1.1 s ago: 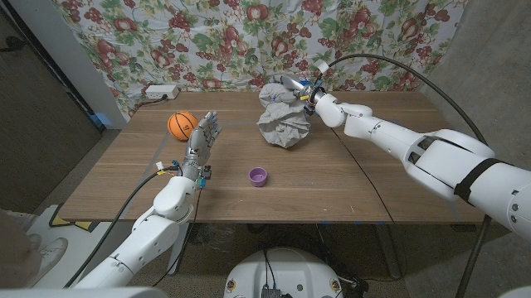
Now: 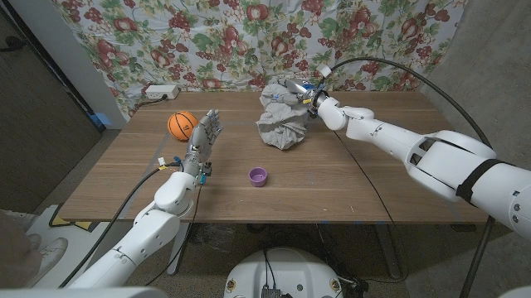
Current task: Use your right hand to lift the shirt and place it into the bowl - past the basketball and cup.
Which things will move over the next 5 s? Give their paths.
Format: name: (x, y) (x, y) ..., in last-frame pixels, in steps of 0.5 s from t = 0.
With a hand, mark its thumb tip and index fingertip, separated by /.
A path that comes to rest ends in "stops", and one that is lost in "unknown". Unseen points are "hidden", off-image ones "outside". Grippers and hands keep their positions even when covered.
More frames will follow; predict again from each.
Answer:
grey shirt: (282, 118) (282, 120) (282, 124) (282, 131) stops
left robot hand: (212, 111)/(217, 111) (213, 111)/(219, 112) (212, 113)/(219, 113) (211, 113)/(217, 113) (210, 113)/(217, 113) (210, 113)/(217, 113) (212, 113)/(219, 113) (216, 111)/(223, 111) (220, 108)/(227, 108) (223, 105)/(230, 105) (224, 104)/(230, 104)
right robot hand: (274, 97)/(272, 85) (273, 99)/(270, 87) (273, 102)/(270, 91) (274, 112)/(275, 101) (272, 114)/(275, 102) (270, 115)/(275, 102) (268, 109)/(276, 98) (275, 96)/(278, 90) (293, 85)/(295, 83) (314, 76)/(319, 79) (337, 77)/(334, 83)

